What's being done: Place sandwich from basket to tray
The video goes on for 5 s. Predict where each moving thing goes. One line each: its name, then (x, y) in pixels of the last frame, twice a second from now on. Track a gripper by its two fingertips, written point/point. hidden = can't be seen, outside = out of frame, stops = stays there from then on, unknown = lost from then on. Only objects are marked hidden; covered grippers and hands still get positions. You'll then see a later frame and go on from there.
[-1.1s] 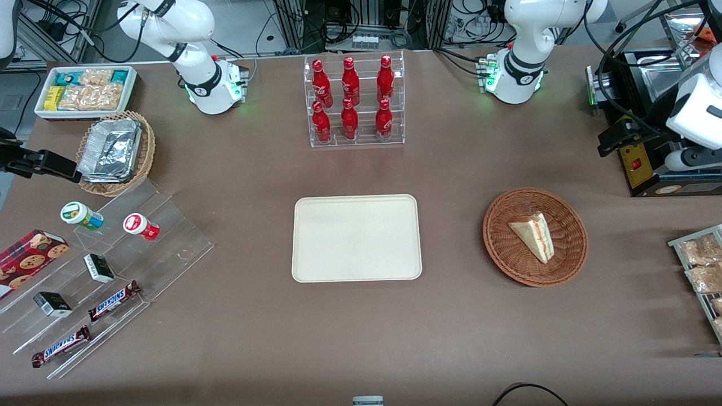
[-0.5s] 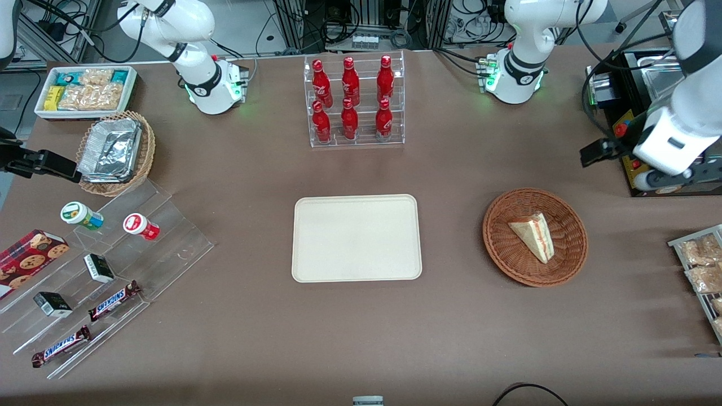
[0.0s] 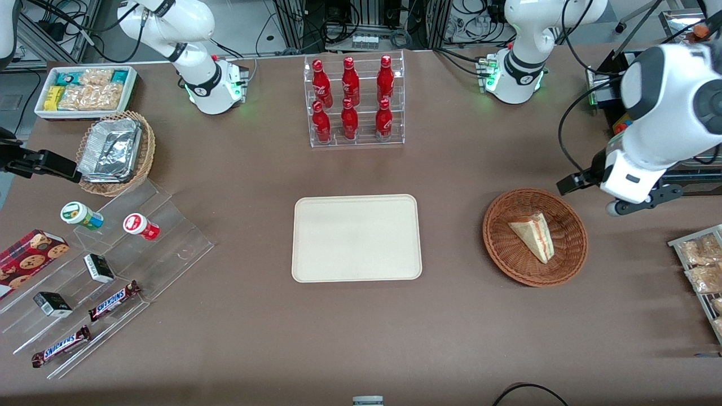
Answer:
triangular sandwich: (534, 236) (534, 236) (534, 236) (534, 236) (534, 235) (535, 231) (516, 226) (445, 223) (393, 230) (380, 238) (379, 241)
gripper: (563, 191)/(598, 179) (544, 210)/(571, 193) (536, 225)/(560, 208) (528, 235)/(550, 217) (525, 233)/(537, 222) (535, 224)/(542, 218) (514, 211)/(520, 209) (436, 204)/(442, 203) (391, 217)/(398, 216) (377, 228)/(383, 228) (378, 231)/(384, 231)

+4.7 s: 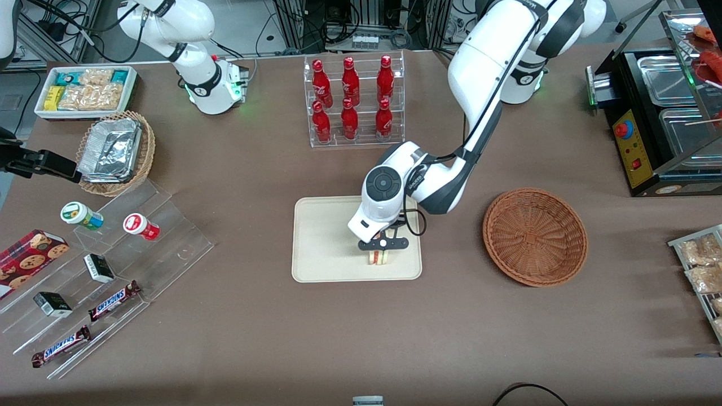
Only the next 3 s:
gripper: (377, 229)/(383, 229) (375, 231)/(387, 230) (364, 231)/(393, 229) (367, 230)/(399, 227) (418, 237)/(453, 229) (487, 235)/(525, 228) (546, 206)/(588, 199)

